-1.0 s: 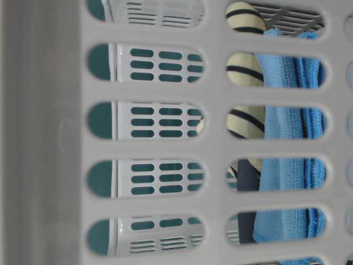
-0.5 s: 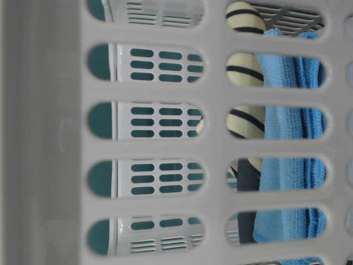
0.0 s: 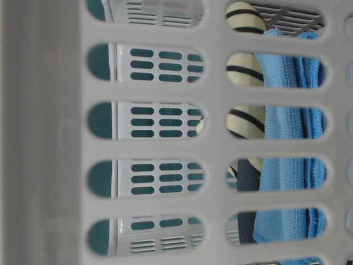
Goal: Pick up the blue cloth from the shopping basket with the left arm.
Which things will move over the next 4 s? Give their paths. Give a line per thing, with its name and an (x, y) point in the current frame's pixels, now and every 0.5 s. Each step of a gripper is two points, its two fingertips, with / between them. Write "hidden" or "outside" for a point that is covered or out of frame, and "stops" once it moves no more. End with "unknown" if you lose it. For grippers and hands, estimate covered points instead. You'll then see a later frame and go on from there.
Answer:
blue cloth: (291, 148) (291, 148) (290, 147) (288, 147) (170, 149) hidden hidden hidden hidden
black robot gripper: outside (135, 171)/(125, 93) (218, 161)/(217, 110) (301, 152)/(309, 127) (173, 147)/(177, 126) outside outside outside outside

